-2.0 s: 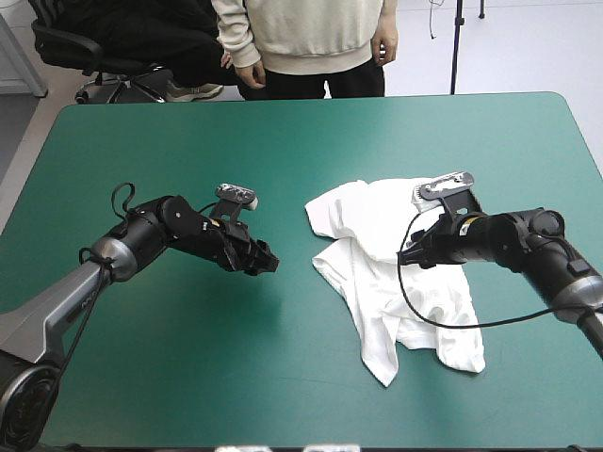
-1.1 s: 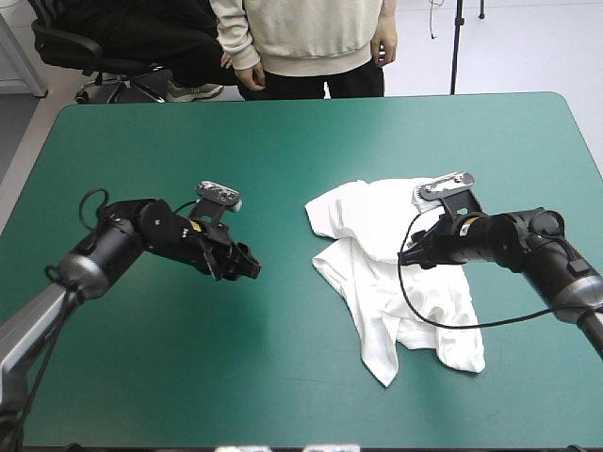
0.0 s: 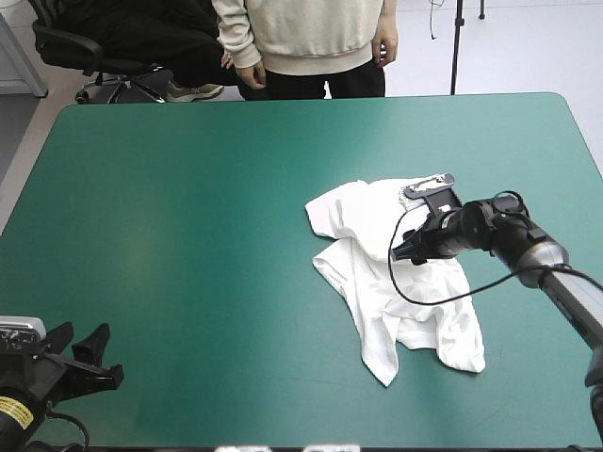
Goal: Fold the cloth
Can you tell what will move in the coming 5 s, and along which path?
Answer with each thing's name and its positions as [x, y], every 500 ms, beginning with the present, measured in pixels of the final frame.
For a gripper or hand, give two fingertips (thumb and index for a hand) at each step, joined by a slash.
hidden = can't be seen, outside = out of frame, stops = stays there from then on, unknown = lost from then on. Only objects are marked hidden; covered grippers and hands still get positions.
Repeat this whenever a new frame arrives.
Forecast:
white t-shirt: [400, 266] [398, 269] [380, 274] [293, 288] [253, 310] stops
left gripper: [106, 325]/[70, 323] [110, 324]/[73, 323] [106, 314]/[71, 313] [106, 313]/[70, 312] [100, 314]/[64, 315] [107, 286]/[76, 298] [123, 249]/[110, 267] [147, 231]/[143, 253] [173, 248]/[163, 262] [168, 254]/[164, 261] [166, 256]/[162, 261]
right gripper: [405, 235]/[416, 264] [395, 245]/[402, 257] [376, 255]/[378, 259] [277, 281]/[280, 285] [251, 284]/[260, 294] [301, 231]/[324, 256] [319, 223]/[342, 248] [331, 218]/[354, 244] [332, 217]/[355, 243] [337, 231]/[360, 257] [345, 268]/[367, 294]
standing person's left hand (image left): [264, 82]/[260, 89] [265, 82]/[261, 88] [266, 80]/[262, 87] [276, 80]/[271, 86] [259, 69]/[255, 74] [261, 75]/[258, 81] stops
standing person's right hand (image right): [377, 59]/[380, 66] [377, 57]/[380, 64] [379, 49]/[382, 55] [383, 43]/[384, 50] [381, 56]/[384, 62] [382, 49]/[384, 55] [381, 52]/[383, 59] stops

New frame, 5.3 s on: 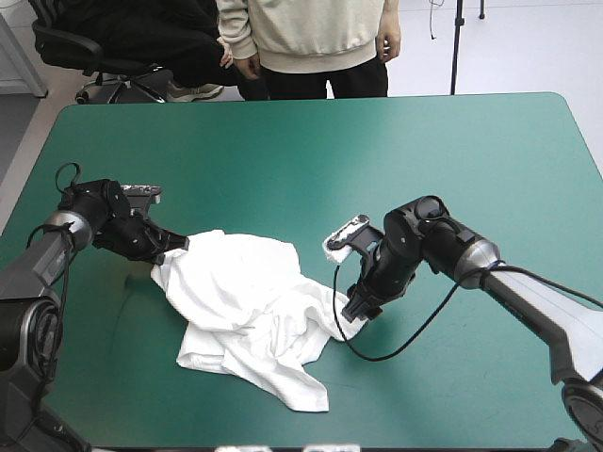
white t-shirt: [253, 310] [253, 311] [269, 247] [288, 179] [291, 215] [297, 239] [312, 222] [314, 232] stops
left gripper: [164, 257]/[161, 261] [164, 257]/[161, 261] [136, 184]/[133, 188] [104, 102]/[100, 107] [82, 87]/[78, 92] [89, 85]/[85, 90] [159, 102]/[156, 107] [180, 135]/[174, 141] [179, 119]/[168, 138] [171, 166]/[163, 192] [163, 221]/[157, 252]
right gripper: [351, 293]/[371, 317] [347, 318]/[355, 326] [382, 231]/[386, 237] [422, 130]/[426, 136] [444, 107]/[448, 113] [460, 96]/[463, 102] [441, 104]/[444, 110] [429, 138]/[433, 144] [441, 121]/[450, 143] [450, 157]/[460, 184] [459, 198]/[470, 230]

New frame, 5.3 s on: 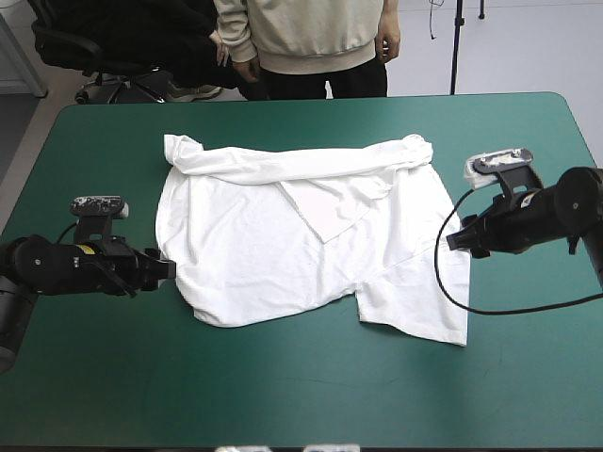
white t-shirt: [314, 233] [314, 233] [314, 233] [316, 233] [315, 233] [313, 229] [302, 217] [288, 215] [302, 229] [309, 243] [302, 239]
left gripper: [158, 252]/[154, 286] [176, 275]/[173, 305] [196, 275]/[192, 294] [207, 282]/[205, 288] [207, 283]/[205, 289] [199, 264]/[197, 269] [158, 174]/[155, 179] [83, 89]/[80, 96] [100, 93]/[97, 99] [172, 119]/[170, 124] [201, 119]/[199, 124]
right gripper: [464, 222]/[476, 256] [456, 259]/[468, 291] [456, 259]/[468, 292] [453, 268]/[464, 298] [442, 282]/[450, 302] [435, 273]/[438, 278] [454, 185]/[457, 191] [528, 114]/[531, 120] [538, 119]/[541, 126] [483, 125]/[486, 131] [449, 131]/[452, 136]
seated person's hand: [229, 52]/[224, 66] [198, 30]/[210, 41] [161, 27]/[174, 32] [151, 14]/[163, 18] outside outside outside [79, 15]/[84, 26] [68, 10]/[74, 19] [75, 7]/[83, 14] [73, 7]/[81, 13]

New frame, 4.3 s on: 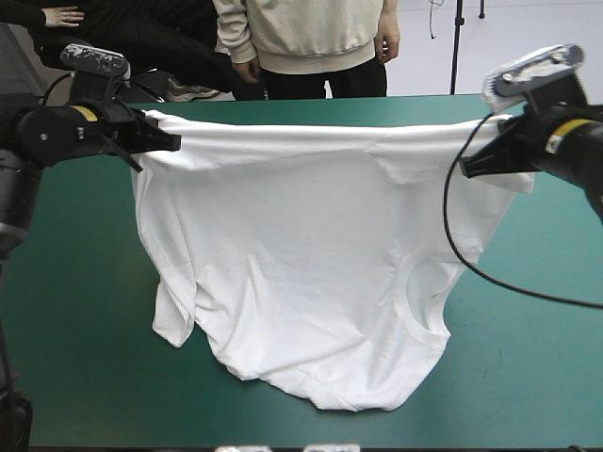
white t-shirt: [312, 245] [305, 241] [301, 242] [301, 247] [301, 247] [301, 247] [301, 247] [302, 247] [302, 247] [302, 240] [302, 230]
left gripper: [158, 120]/[155, 124] [188, 119]/[185, 124] [209, 116]/[204, 130] [199, 114]/[187, 140] [172, 167]/[157, 198] [170, 244]/[153, 277] [175, 263]/[160, 288] [170, 272]/[160, 288] [165, 282]/[160, 288] [162, 258]/[158, 262] [158, 219]/[155, 224]
right gripper: [499, 122]/[502, 128] [465, 128]/[468, 133] [449, 132]/[453, 145] [462, 123]/[469, 151] [462, 141]/[472, 175] [447, 203]/[459, 238] [427, 259]/[440, 288] [398, 313]/[410, 331] [369, 368]/[380, 375] [375, 344]/[383, 348] [398, 285]/[403, 290]

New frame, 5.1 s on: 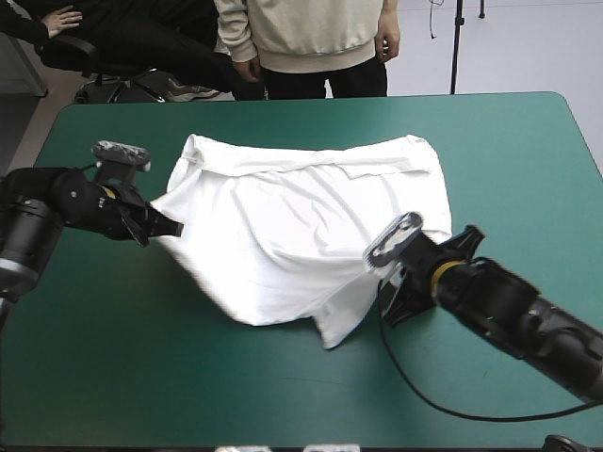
white t-shirt: [301, 227] [302, 195] [319, 194] [324, 213] [312, 234] [307, 250] stops
left gripper: [157, 208]/[154, 214] [88, 89]/[84, 95] outside outside [185, 100]/[182, 105] [204, 141]/[199, 148] [181, 84]/[159, 103] [149, 131]/[125, 160] [150, 205]/[134, 237] [155, 227]/[142, 261] [155, 224]/[142, 258]
right gripper: [404, 268]/[408, 273] [504, 136]/[509, 132] outside outside [438, 91]/[441, 96] [413, 132]/[419, 140] [421, 81]/[433, 109] [434, 101]/[448, 136] [445, 241]/[463, 275] [445, 300]/[461, 329] [452, 331]/[457, 337]

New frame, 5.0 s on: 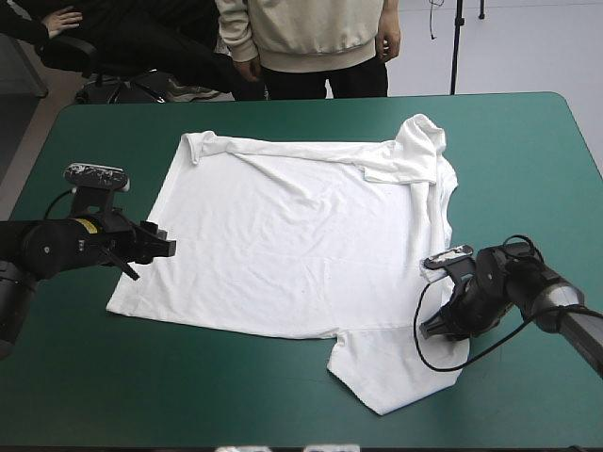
white t-shirt: [307, 250] [324, 246] [399, 254] [462, 259] stops
left gripper: [155, 224]/[142, 258] [152, 215]/[139, 249] [144, 201]/[129, 236] [141, 207]/[125, 241] [175, 214]/[157, 244] [208, 221]/[188, 247] [210, 219]/[190, 246] [213, 216]/[193, 245] [215, 213]/[197, 243] [253, 192]/[236, 218] [282, 191]/[267, 207]
right gripper: [451, 331]/[456, 337] [496, 304]/[500, 309] [594, 265]/[597, 269] outside outside [476, 177]/[487, 210] [432, 262]/[448, 288] [388, 347]/[408, 367] [367, 400]/[383, 412] [376, 405]/[380, 409] [376, 405]/[380, 409]

